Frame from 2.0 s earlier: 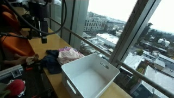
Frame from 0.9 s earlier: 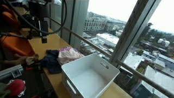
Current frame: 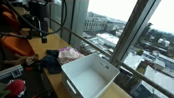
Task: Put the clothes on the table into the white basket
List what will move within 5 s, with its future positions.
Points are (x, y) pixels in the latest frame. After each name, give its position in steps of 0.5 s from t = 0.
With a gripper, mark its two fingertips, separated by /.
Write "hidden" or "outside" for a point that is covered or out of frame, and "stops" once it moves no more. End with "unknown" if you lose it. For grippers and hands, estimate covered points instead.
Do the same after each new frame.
pale pink garment: (70, 57) (70, 57) (70, 57) (70, 57) (70, 57) (70, 57) (70, 57) (70, 56) (70, 56) (73, 46) (79, 32)
magenta garment: (68, 52) (68, 52) (68, 52) (68, 52) (68, 52) (68, 52) (68, 52) (69, 52) (70, 52) (74, 48) (81, 39)
gripper: (45, 43)/(41, 38) (45, 43)/(41, 38) (45, 43)/(41, 38) (48, 43)/(43, 38) (71, 39)/(64, 35) (73, 42)/(66, 39) (74, 51)/(67, 48) (73, 56)/(68, 54) (72, 54)/(71, 54) (76, 43)/(75, 43) (85, 25)/(84, 25)

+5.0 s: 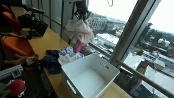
pale pink garment: (79, 32) (99, 31) (91, 54) (83, 67) (85, 82) stops
magenta garment: (81, 39) (100, 43) (89, 60) (83, 71) (81, 74) stops
gripper: (85, 25)/(84, 25) (106, 23)/(105, 23) (98, 46)/(97, 46) (91, 60)/(89, 60) (96, 52)/(89, 50) (84, 38)/(75, 36) (69, 43)/(61, 41) (65, 50)/(57, 49) (68, 56)/(60, 54) (68, 60)/(61, 59) (68, 59)/(66, 58)

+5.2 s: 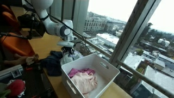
off-white garment: (69, 59) (71, 51) (76, 38) (91, 25) (107, 18) (111, 23) (98, 44) (86, 67) (82, 79) stops
purple floral garment: (73, 56) (75, 52) (79, 44) (91, 37) (105, 35) (109, 39) (101, 53) (92, 69) (90, 76) stops
gripper: (69, 57)/(68, 56) (72, 46)/(71, 46) (78, 27)/(77, 28) (94, 8)/(92, 8) outside outside (103, 33)/(102, 33) (95, 48)/(90, 47) (91, 39)/(81, 39) (67, 44)/(57, 43) (57, 51)/(47, 49)

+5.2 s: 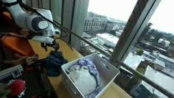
dark blue garment: (54, 63) (54, 63) (54, 65) (57, 61) (65, 51) (73, 42) (85, 46) (96, 52) (91, 72) (91, 77) (93, 79)
gripper: (56, 53)/(47, 51) (59, 58)/(50, 57) (61, 64)/(53, 63) (61, 62)/(58, 61) (67, 48)/(66, 48) (76, 31)/(74, 31) (93, 22)/(91, 22) (102, 40)/(100, 40) (97, 61)/(95, 60) (92, 60)/(85, 59) (84, 46)/(75, 46)

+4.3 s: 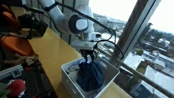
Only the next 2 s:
dark blue garment: (90, 76) (92, 78) (94, 80) stops
gripper: (93, 63)/(87, 62) (90, 50)/(80, 49) (70, 43)/(61, 42) stops

